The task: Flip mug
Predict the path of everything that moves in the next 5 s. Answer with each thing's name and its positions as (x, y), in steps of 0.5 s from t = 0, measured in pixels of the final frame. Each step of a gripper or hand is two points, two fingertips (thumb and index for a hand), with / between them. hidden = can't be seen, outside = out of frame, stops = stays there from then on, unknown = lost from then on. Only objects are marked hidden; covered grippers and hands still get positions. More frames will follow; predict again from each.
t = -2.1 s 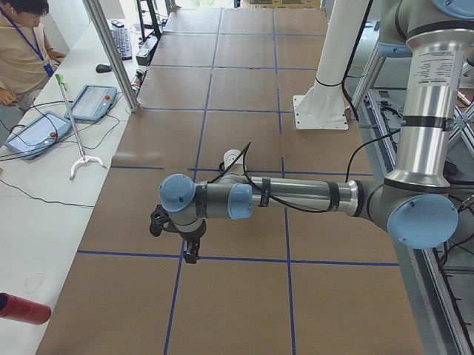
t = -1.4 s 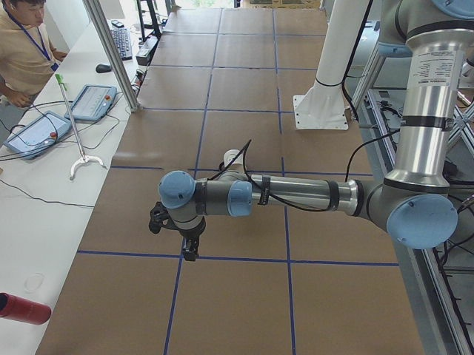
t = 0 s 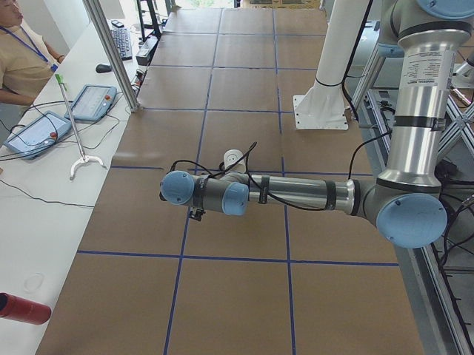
human hand on the left: (39, 99)/(37, 104) (41, 93)/(41, 99) (45, 85)/(47, 90) (50, 75)/(54, 76) (58, 77)/(63, 72) (56, 75)/(60, 72) (54, 73)/(57, 71) (55, 71)/(58, 70) (56, 69)/(60, 70) stops
human hand on the right: (60, 61)/(65, 59) (60, 61)/(65, 60) (59, 61)/(64, 61) (58, 62)/(63, 62) (53, 63)/(57, 67) (54, 64)/(59, 67) stops
robot's left gripper: (203, 211)/(210, 187) (210, 199)/(216, 176) (197, 215)/(206, 193) (203, 216)/(209, 193) (214, 206)/(217, 184) (221, 187)/(222, 165) (222, 173)/(220, 153) (226, 171)/(222, 152) (231, 168)/(225, 150) (234, 168)/(228, 150) (234, 164)/(228, 147)

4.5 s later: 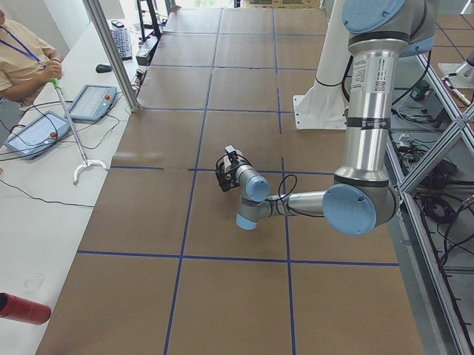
white mug with black handle: (234, 163) (234, 163) (233, 160) (231, 153) (226, 138) (222, 122) (223, 111) (226, 104) (228, 102) stops
black computer mouse: (104, 68) (104, 68) (104, 68) (103, 67) (98, 69) (92, 70) stops
human hand on the left: (58, 67)/(61, 69) (59, 66)/(63, 68) (69, 67)/(74, 68) (101, 71)/(105, 66) (98, 73)/(104, 68) (92, 74)/(99, 71) (91, 75)/(98, 72) stops
human hand on the right: (54, 61)/(59, 64) (54, 61)/(59, 64) (54, 61)/(59, 64) (52, 62)/(56, 65) (50, 64)/(54, 67) (48, 66)/(52, 70) (47, 67)/(51, 71) (47, 67)/(50, 71) (38, 51)/(39, 52) (26, 28)/(23, 25) (17, 10)/(11, 3)
robot's left gripper: (234, 168)/(228, 150) (234, 164)/(228, 147) (232, 158)/(228, 146) (230, 151)/(230, 150) (229, 140)/(229, 138) (218, 116)/(218, 114) (219, 104)/(219, 103) (222, 97)/(221, 97) (222, 96)/(222, 96) stops

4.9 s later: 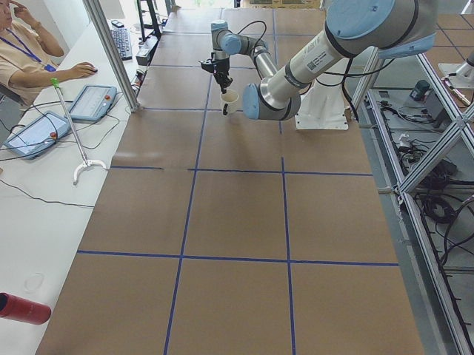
human hand on the right: (16, 10)/(10, 2) (18, 12)/(13, 6) (20, 15)/(15, 10) (28, 32)/(25, 30) (36, 48)/(36, 50) (44, 65)/(46, 70) stops
robot's left gripper: (226, 96)/(225, 95) (228, 97)/(224, 95) (232, 91)/(222, 84) (221, 94)/(212, 84) (183, 114)/(182, 101) (153, 185)/(162, 166) (177, 261)/(189, 234) (191, 275)/(201, 247) (193, 275)/(203, 247) (193, 277)/(203, 248) (194, 279)/(204, 250)

